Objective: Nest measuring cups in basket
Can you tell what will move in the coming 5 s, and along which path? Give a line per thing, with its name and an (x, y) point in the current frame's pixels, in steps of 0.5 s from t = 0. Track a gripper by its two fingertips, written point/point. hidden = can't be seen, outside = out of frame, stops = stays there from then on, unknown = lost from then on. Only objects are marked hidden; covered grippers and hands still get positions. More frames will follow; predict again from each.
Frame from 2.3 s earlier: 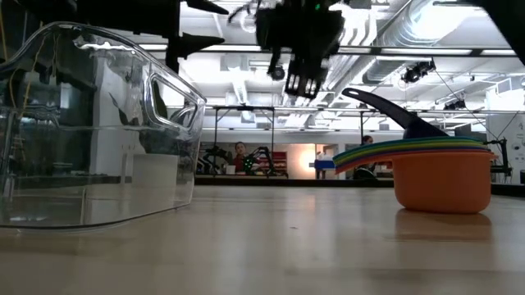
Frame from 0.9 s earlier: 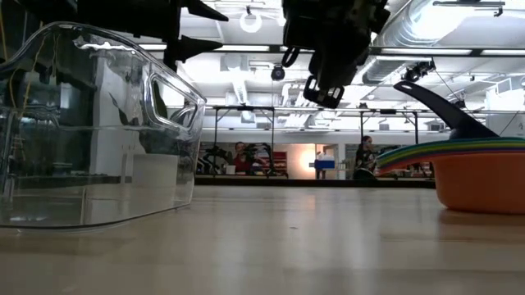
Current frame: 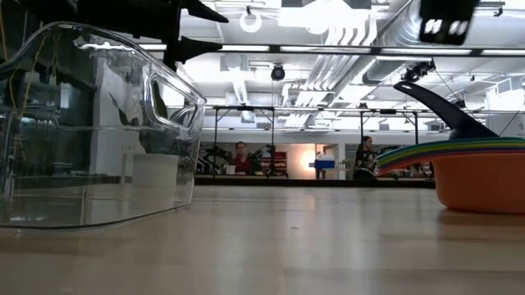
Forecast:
dark blue measuring cup: (461, 128) (461, 128) (461, 128) (461, 128) (461, 128) (464, 127) (468, 127) (471, 123) (470, 114) (470, 109) (474, 126)
robot's right gripper: outside/(428, 20) (428, 17)/(422, 43) (438, 65)/(428, 78) (427, 78)/(413, 90) (448, 98)/(424, 110) (435, 107)/(414, 121) (434, 117)/(418, 126) (432, 108)/(422, 115) (420, 80)/(414, 92) (416, 114)/(409, 121) (427, 127)/(417, 132)

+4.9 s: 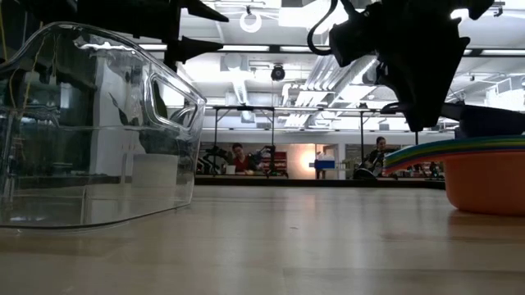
dark blue measuring cup: (473, 121) (476, 146) stops
robot's right gripper: (427, 127)/(418, 131) (440, 117)/(425, 128) (517, 80)/(519, 107) outside (498, 167)/(498, 167) (419, 146)/(419, 146) (387, 46)/(390, 54) (384, 87)/(389, 122) (378, 118)/(386, 147) (379, 122)/(378, 156) (403, 116)/(399, 168)

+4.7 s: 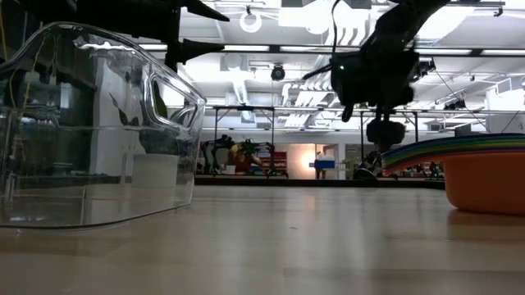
dark blue measuring cup: (477, 149) (477, 149) (477, 149) (484, 146) (496, 150) (496, 150) (500, 150) (506, 149) (513, 148) (517, 140) (505, 105)
stack of colourful measuring cups: (484, 172) (484, 172) (484, 172) (492, 167) (502, 172) (502, 172) (506, 172) (513, 171) (519, 170) (522, 161) (509, 128)
robot's right gripper: (383, 108)/(382, 150) (422, 115)/(419, 173) (438, 102)/(428, 170) (427, 151)/(421, 202) (431, 135)/(424, 193) (437, 118)/(438, 183) (470, 108)/(472, 178) (517, 108)/(505, 185) (523, 131)/(508, 195) outside/(523, 168) outside

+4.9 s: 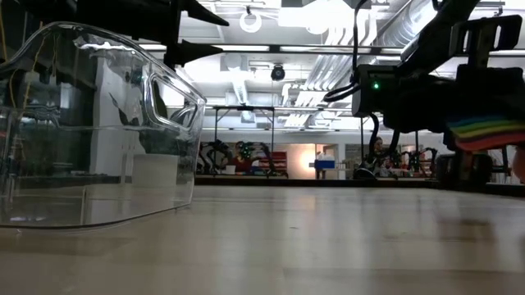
dark blue measuring cup: (517, 125) (458, 22) (276, 11) (125, 7) (171, 108) (323, 103) (281, 33) hidden hidden hidden hidden
stack of colourful measuring cups: (522, 147) (459, 51) (273, 37) (116, 33) (171, 135) (323, 128) (277, 57) (358, 37) (439, 16) (472, 12) (431, 33)
clear plastic basket: (92, 133) (92, 133) (92, 133) (92, 133) (116, 139) (285, 143) (312, 143) stops
robot's left gripper: (224, 48)/(228, 25) (225, 28)/(226, 3) outside outside outside outside outside outside outside outside outside
robot's right gripper: outside (434, 5)/(431, 21) outside outside (109, 77)/(110, 90) (281, 88)/(280, 102) (242, 8)/(240, 23) outside outside outside outside

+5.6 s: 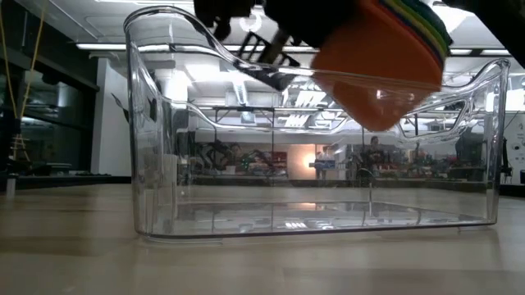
dark blue measuring cup: (402, 34) (422, 68) (443, 102) (443, 107) (438, 104) (428, 100) (420, 98) (414, 109) (405, 121) (397, 124) (392, 125)
stack of colourful measuring cups: (382, 59) (410, 96) (437, 134) (441, 141) (437, 142) (429, 142) (422, 142) (418, 150) (409, 158) (400, 159) (395, 160)
clear plastic basket: (312, 143) (337, 144) (362, 144) (360, 145) (352, 145) (342, 146) (337, 146) stops
robot's right gripper: outside (416, 66)/(402, 85) (457, 88)/(436, 116) (462, 81)/(423, 135) (432, 79)/(400, 137) (418, 75)/(384, 133) (414, 62)/(378, 124) (434, 34)/(363, 156) (429, 42)/(348, 172) (347, 103)/(290, 191) (335, 54)/(279, 147)

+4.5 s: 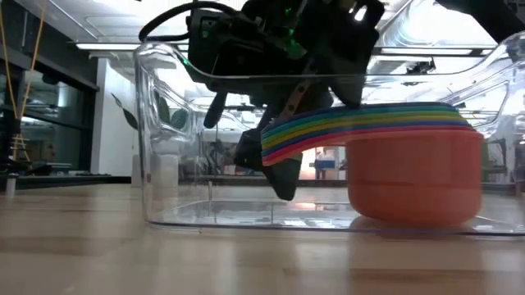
robot's left gripper: outside outside outside outside outside outside outside (126, 5)/(126, 5) (132, 27)/(132, 27) stops
robot's right gripper: (347, 103)/(290, 191) (335, 54)/(279, 147) outside/(310, 47) (334, 6)/(334, 52) outside/(339, 22) outside/(327, 15) (327, 13)/(327, 15) (329, 13)/(329, 13) outside outside (424, 18)/(424, 18)

